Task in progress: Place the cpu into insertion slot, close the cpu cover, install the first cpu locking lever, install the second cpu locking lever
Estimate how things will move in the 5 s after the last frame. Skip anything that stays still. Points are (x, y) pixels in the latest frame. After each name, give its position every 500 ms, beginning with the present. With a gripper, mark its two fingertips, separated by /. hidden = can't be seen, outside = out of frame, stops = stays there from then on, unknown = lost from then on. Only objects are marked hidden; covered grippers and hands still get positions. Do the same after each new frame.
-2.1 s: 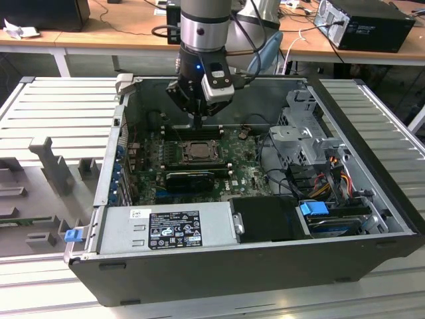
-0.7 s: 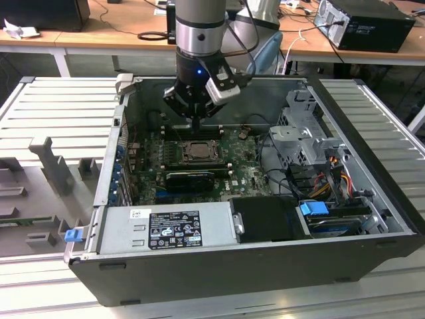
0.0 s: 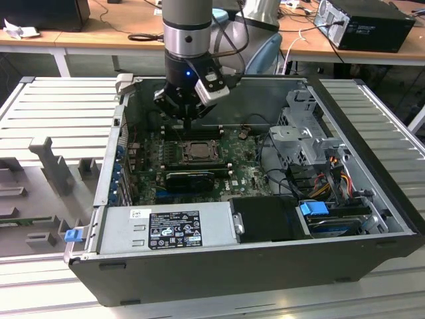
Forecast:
metal CPU locking lever: (177, 133) (177, 133) (177, 133) (177, 133) (177, 133) (177, 133) (182, 133) (188, 134) (193, 134) stops
gripper: (187, 133)/(187, 133) (177, 134)/(177, 134) (173, 134)/(173, 134) (168, 134)/(168, 134) (165, 130)/(165, 130) (165, 129)/(165, 129) (166, 127)/(165, 127) (172, 127)/(171, 127) (178, 127)/(178, 127) (183, 127)/(182, 127) (185, 127)/(185, 127)

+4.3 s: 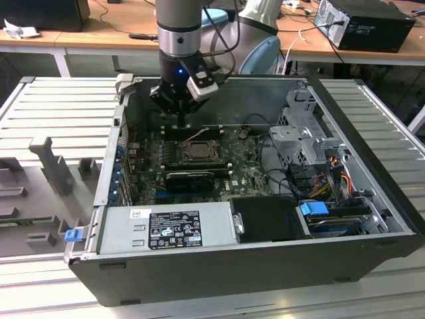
gripper: (181, 127)/(181, 127) (184, 127)/(184, 127) (185, 126)/(185, 126) (187, 131)/(187, 131) (187, 130)/(187, 130) (192, 132)/(192, 132) (194, 132)/(194, 132) (197, 132)/(197, 132) (201, 132)/(201, 132) stops

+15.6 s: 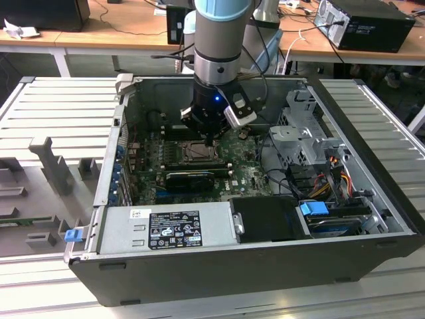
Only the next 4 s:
gripper: (209, 145)/(208, 145) (209, 145)/(209, 145) (209, 146)/(209, 146) (209, 147)/(209, 147) (209, 152)/(209, 152) (206, 153)/(205, 153) (197, 155)/(196, 155) (194, 158)/(194, 158) (193, 158)/(193, 158)

